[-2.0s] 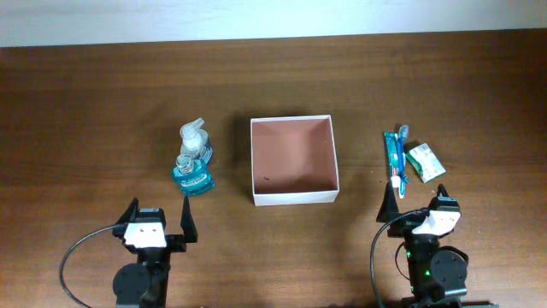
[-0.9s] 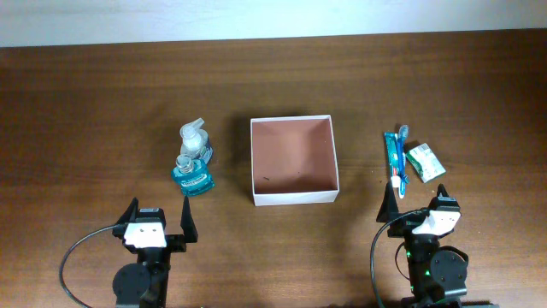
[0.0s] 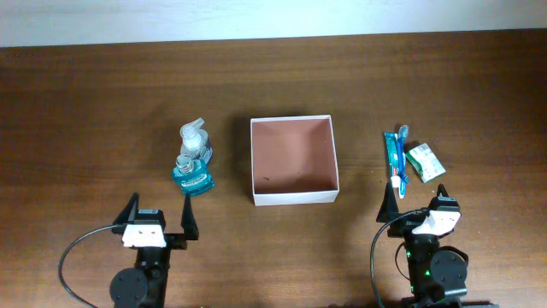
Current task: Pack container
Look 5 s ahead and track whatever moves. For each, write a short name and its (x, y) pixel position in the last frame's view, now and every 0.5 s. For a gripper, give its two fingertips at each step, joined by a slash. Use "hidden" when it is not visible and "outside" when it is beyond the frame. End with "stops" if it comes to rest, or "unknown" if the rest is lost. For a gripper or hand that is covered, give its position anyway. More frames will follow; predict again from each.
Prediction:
robot's left gripper: (138, 194)/(186, 193) (118, 178)/(176, 185) (140, 164)/(191, 168) (149, 165)/(194, 165) (165, 164)/(198, 161) (178, 154)/(204, 154) (172, 156)/(200, 156) (175, 158)/(197, 158) (174, 162)/(196, 162) (178, 164)/(193, 163) (177, 163)/(190, 162)

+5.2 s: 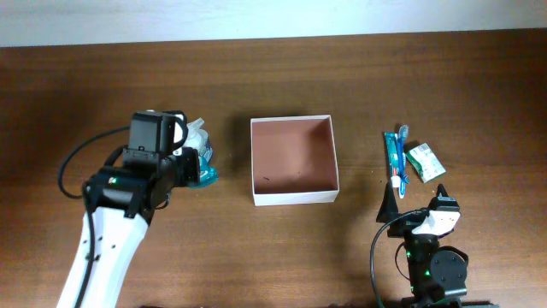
teal mouthwash bottle: (197, 169) (216, 147) (262, 118) (272, 106) (268, 116) (265, 122) stops
robot's left gripper: (177, 161)/(190, 160) (191, 135)/(206, 136) (245, 106)/(259, 108) (254, 87)/(267, 89) (255, 95)/(268, 96) (255, 101)/(268, 102) (257, 105)/(269, 106) (255, 104)/(271, 105) (254, 95)/(274, 96) (222, 101)/(250, 104) (167, 116)/(205, 124)

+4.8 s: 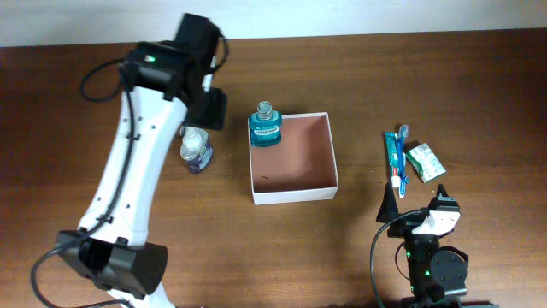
clear pump bottle with purple soap: (196, 147) (196, 147) (196, 147) (196, 147) (196, 147) (196, 150) (193, 150) (203, 153) (237, 150) (260, 152) hidden
robot's left gripper: (177, 115)/(213, 120) (172, 119)/(206, 129) (179, 122)/(209, 132) (181, 120)/(209, 130) (186, 129)/(209, 137) (189, 131)/(202, 136) (186, 126)/(198, 129) (199, 119)/(209, 121) (227, 115)/(237, 118) (267, 125)/(278, 127) (272, 128)/(282, 130)

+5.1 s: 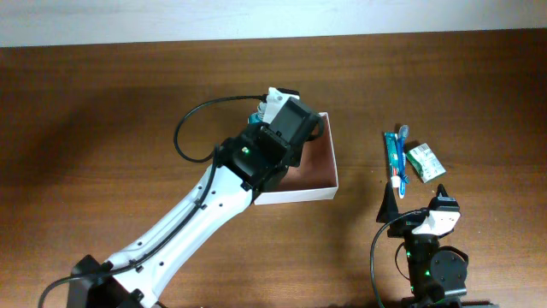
clear pump bottle with purple soap: hidden (267, 157) (266, 158) (264, 160) (262, 162) (260, 163) (258, 163) (256, 163) hidden (256, 163) (256, 163)
robot's left gripper: (271, 131)/(281, 132) (259, 123)/(268, 125) (261, 134)/(270, 136) (259, 135)/(267, 136) (258, 136)/(267, 138) (254, 137)/(266, 139) (247, 138)/(269, 142) (246, 131)/(256, 133) (265, 165)/(265, 165) (286, 179)/(286, 179) (293, 187)/(293, 187)

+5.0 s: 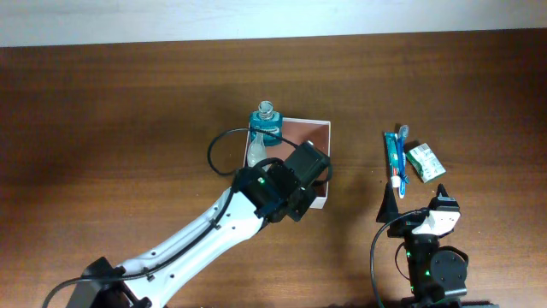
robot's left gripper: (293, 187)/(293, 187) (291, 184)/(291, 184) (282, 177)/(282, 177) (279, 177)/(279, 177) (269, 176)/(269, 176) (265, 176)/(265, 176) (285, 153)/(288, 156) (147, 118)/(199, 118) (149, 127)/(196, 126) (202, 156)/(202, 156) (232, 169)/(232, 169)

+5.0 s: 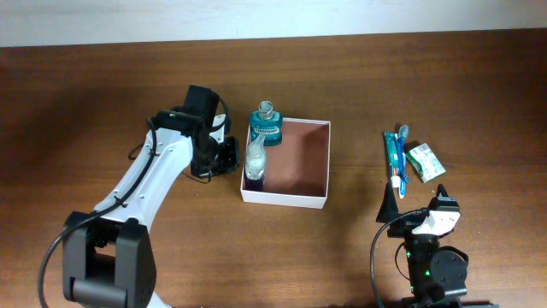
robot's left gripper: (233, 169)/(233, 169) (238, 174)/(238, 174) (247, 176)/(247, 176) (245, 174)/(245, 174) (185, 174)/(218, 157) stops
robot's right gripper: (390, 184)/(434, 187) (390, 184)/(434, 187) (390, 184)/(434, 187) (390, 184)/(434, 187) (390, 184)/(434, 187) (389, 184)/(434, 187) (388, 184)/(432, 185) (411, 186)/(462, 188) (413, 182)/(466, 185) (402, 175)/(453, 179) (398, 147)/(449, 148)

